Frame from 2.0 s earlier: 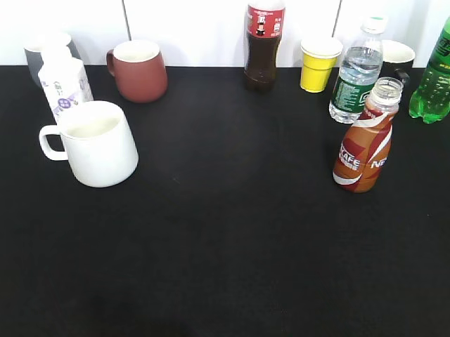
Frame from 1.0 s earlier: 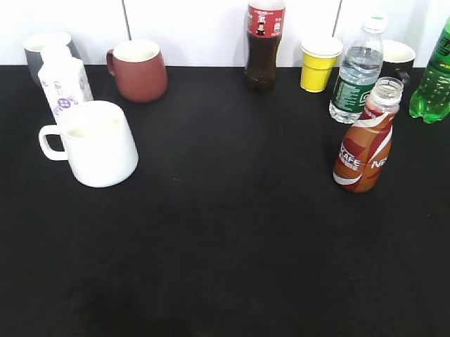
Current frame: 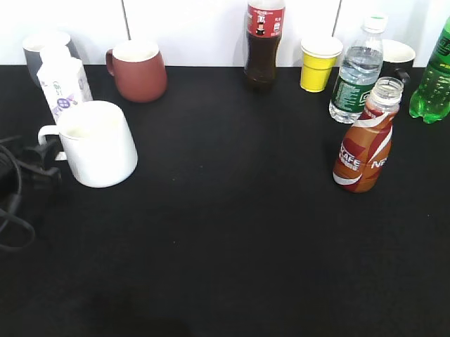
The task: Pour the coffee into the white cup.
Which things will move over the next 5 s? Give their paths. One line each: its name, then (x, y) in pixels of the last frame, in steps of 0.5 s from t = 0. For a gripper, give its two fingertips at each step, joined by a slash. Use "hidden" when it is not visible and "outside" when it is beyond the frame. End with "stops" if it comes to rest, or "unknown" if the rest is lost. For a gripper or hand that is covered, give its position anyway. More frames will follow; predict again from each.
white mug: (95, 143) (94, 140) (92, 136) (115, 127) (138, 117) (151, 113) (152, 114) (154, 115) (194, 138) (236, 152) (279, 134)
brown Nescafe coffee bottle: (366, 138) (366, 138) (366, 138) (366, 138) (366, 138) (366, 138) (366, 138) (367, 138) (378, 120) (386, 95) (381, 43)
robot's left gripper: (21, 144)/(51, 145) (30, 139)/(57, 141) (56, 122)/(58, 122) (87, 92)/(89, 92) (124, 73)/(126, 74) (126, 79)/(128, 80) (126, 79)/(128, 80) (126, 79)/(128, 80) (130, 82)/(132, 83) (236, 109)/(237, 111) (260, 82)/(262, 84)
robot's right gripper: outside outside outside outside outside (448, 154)/outside (341, 187)/(383, 177) (332, 161)/(373, 153) (331, 152)/(361, 146) (350, 91)/(388, 72) (346, 50)/(374, 5)

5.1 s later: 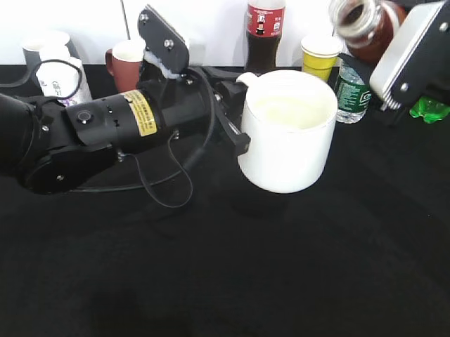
white mug: (286, 131) (286, 136) (288, 140) (288, 145) (289, 149) (289, 150) (289, 150) (255, 113) (195, 117) (152, 120) (153, 121)
brown Nescafe coffee bottle: (380, 34) (381, 37) (380, 39) (379, 41) (378, 41) (378, 40) (379, 39) (383, 25) (386, 30) (386, 37) (375, 52)
robot's left gripper: (259, 84)/(261, 85) (261, 88)/(263, 89) (264, 91)/(265, 93) (267, 96)/(269, 98) (267, 97)/(269, 98) (267, 97)/(269, 99) (267, 97)/(269, 99) (226, 68)/(228, 69) (120, 76)/(121, 77) (126, 101)/(128, 101) (120, 106)/(133, 109)
robot's right gripper: (347, 51)/(373, 4) (356, 48)/(378, 0) (358, 48)/(376, 0) (359, 48)/(375, 0) (360, 48)/(375, 0) (360, 44)/outside (360, 44)/outside (340, 47)/(376, 20) (343, 55)/(378, 38) (343, 55)/(378, 38) (339, 64)/(374, 48)

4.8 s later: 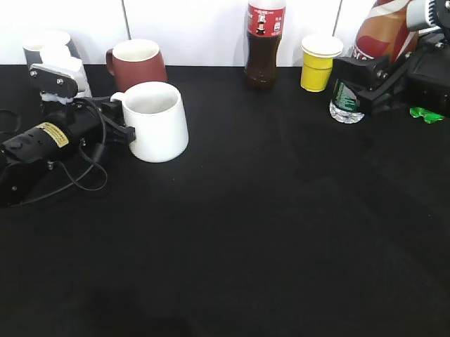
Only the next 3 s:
brown Nescafe coffee bottle: (383, 43) (366, 62) (363, 104) (362, 114) stops
robot's left gripper: (125, 101)/(131, 103) (99, 119)/(114, 123) (76, 81)/(92, 86) (48, 124)/(66, 127) outside outside outside
robot's right gripper: (339, 64)/(373, 48) (324, 92)/(356, 82) (331, 127)/(361, 123) (355, 171)/(394, 167) outside outside outside

